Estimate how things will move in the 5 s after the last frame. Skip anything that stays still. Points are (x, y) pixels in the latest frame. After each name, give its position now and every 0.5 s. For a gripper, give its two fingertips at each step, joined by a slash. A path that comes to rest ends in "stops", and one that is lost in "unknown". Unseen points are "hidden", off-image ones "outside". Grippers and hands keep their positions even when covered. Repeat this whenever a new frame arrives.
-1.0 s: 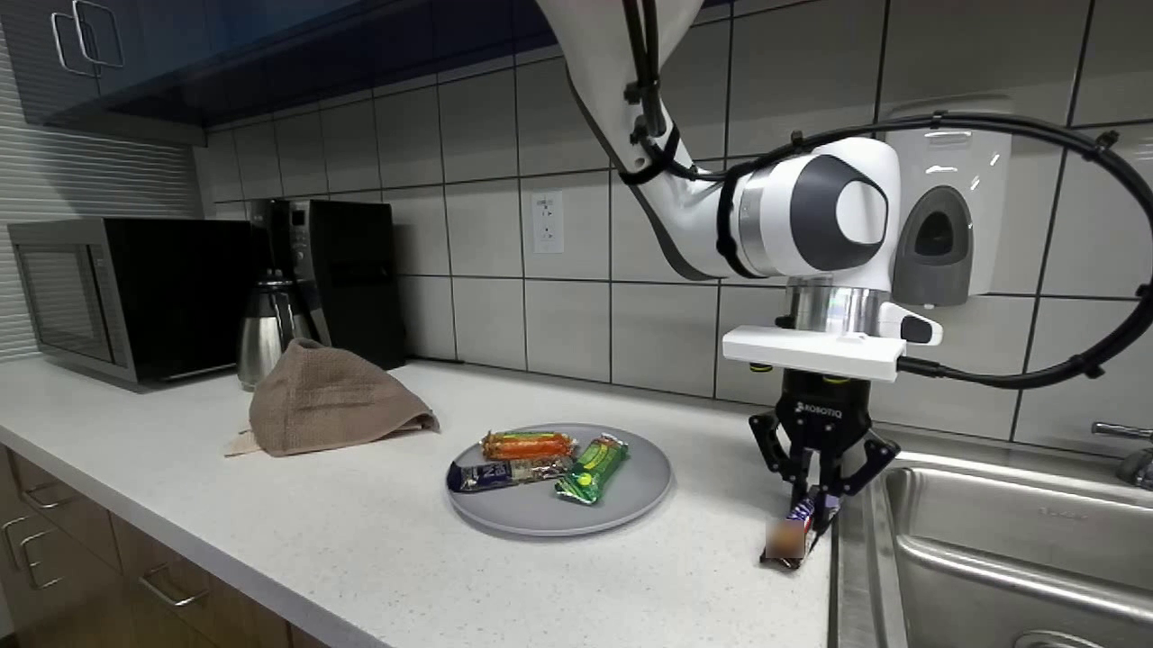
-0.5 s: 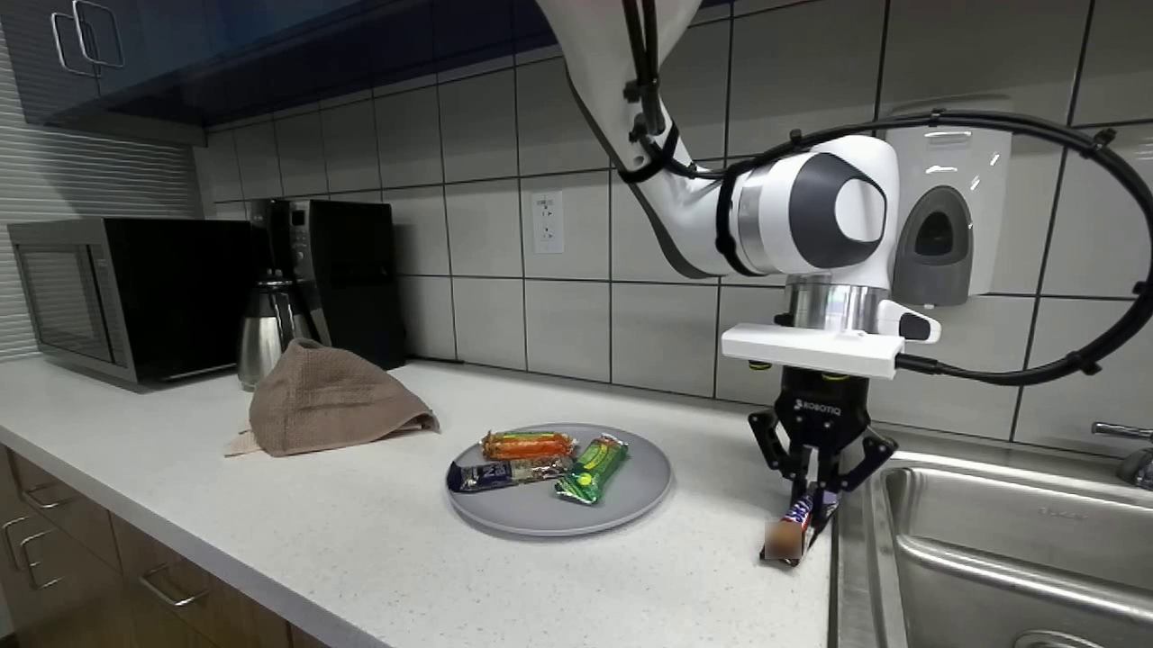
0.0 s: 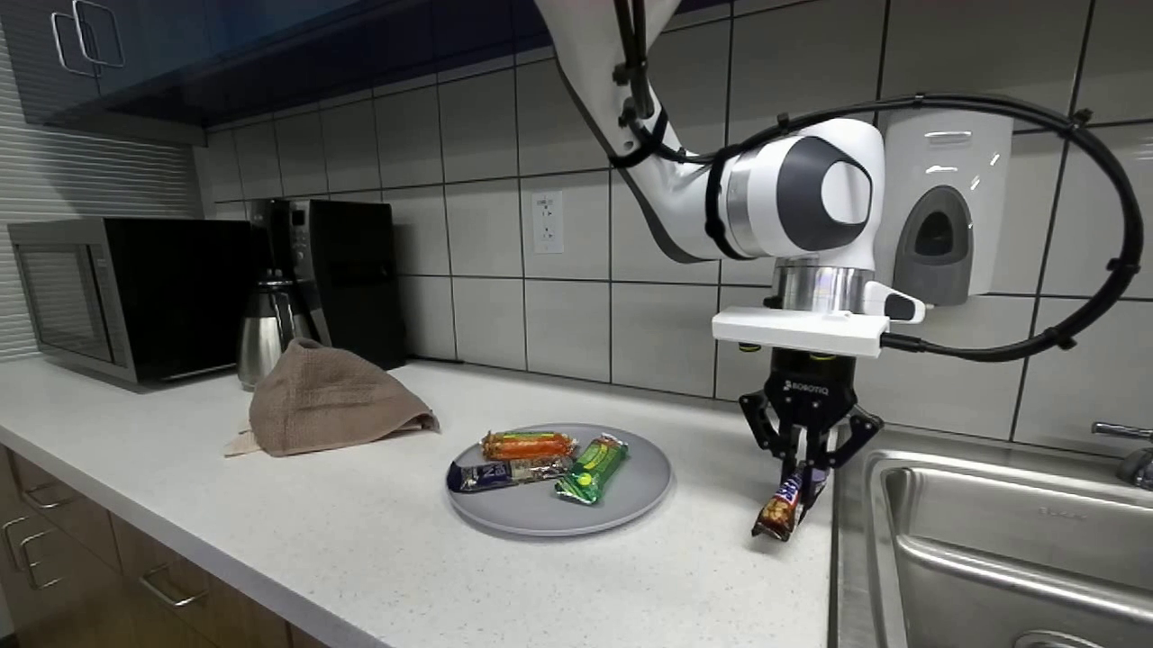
brown and purple candy bar: (789, 502) (759, 479) (721, 465) (681, 457) (646, 454) (631, 459) (626, 469) (622, 482) stops
gripper: (808, 507)/(791, 502) (780, 482)/(764, 478) (738, 469)/(723, 465) (696, 461)/(682, 457) (660, 458)/(648, 455) (643, 462)/(630, 459) (644, 469)/(622, 463) (667, 462)/(605, 448) (671, 445)/(602, 430) (648, 443)/(580, 427) (619, 454)/(550, 435)

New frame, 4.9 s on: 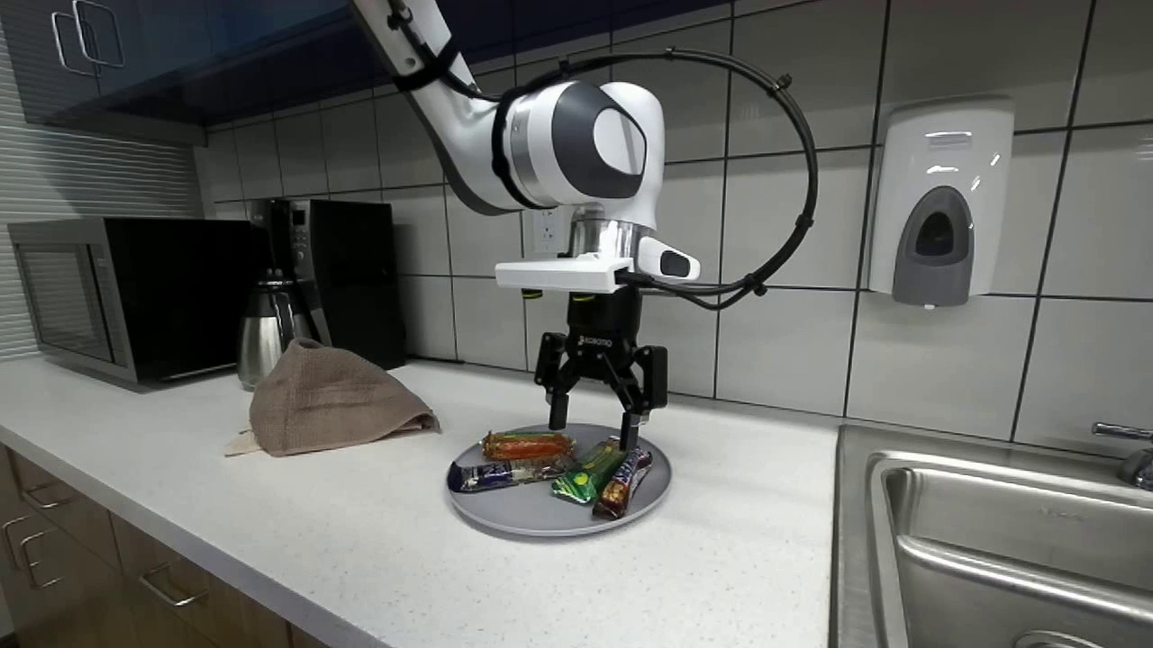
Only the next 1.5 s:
gripper: (627, 450)/(558, 432) (597, 462)/(528, 440) (561, 470)/(492, 447) (509, 472)/(444, 448)

